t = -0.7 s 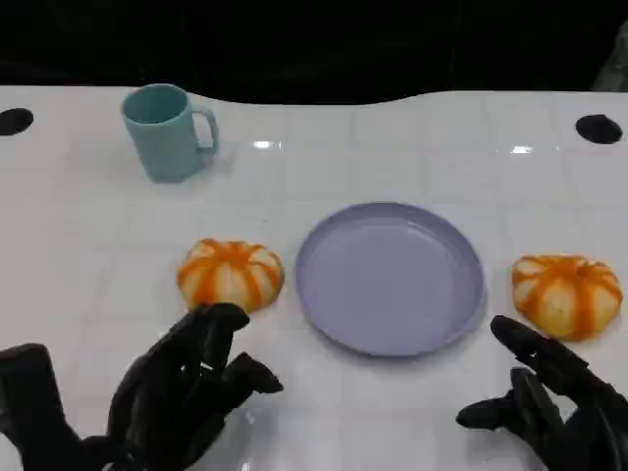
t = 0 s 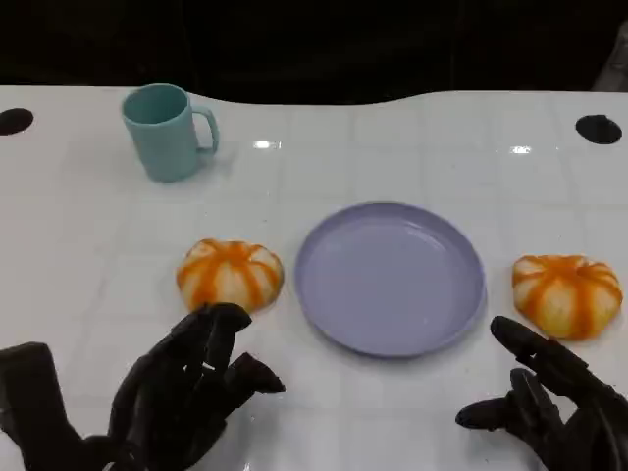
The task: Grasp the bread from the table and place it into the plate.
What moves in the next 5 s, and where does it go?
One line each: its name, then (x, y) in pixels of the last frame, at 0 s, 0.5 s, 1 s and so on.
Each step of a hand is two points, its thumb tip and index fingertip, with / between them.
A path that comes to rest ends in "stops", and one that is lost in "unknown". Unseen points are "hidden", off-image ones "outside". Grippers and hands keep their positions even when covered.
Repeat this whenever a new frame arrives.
orange striped bread: (231, 277) (231, 277) (231, 277) (230, 278) (228, 281) (229, 277) (231, 277) (233, 277) (239, 256) (249, 203) (355, 190)
left robot hand: (285, 389)/(251, 320) (272, 364)/(260, 286) (259, 340)/(269, 252) (244, 323)/(275, 226) (230, 331)/(272, 233) (241, 318)/(267, 232) (250, 310)/(271, 232) (254, 303)/(266, 245) (257, 279)/(261, 232) (265, 225)/(262, 187) (348, 231)/(374, 178)

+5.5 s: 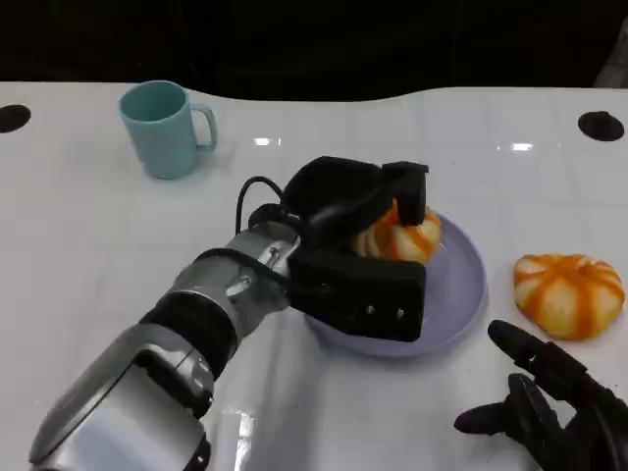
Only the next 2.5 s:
orange striped bread: (391, 235) (398, 275) (402, 299) stops
left robot hand: (378, 272)/(413, 224) (359, 273)/(413, 220) (339, 282)/(392, 223) (319, 301)/(340, 235) (299, 321)/(288, 246) (286, 366)/(255, 293)

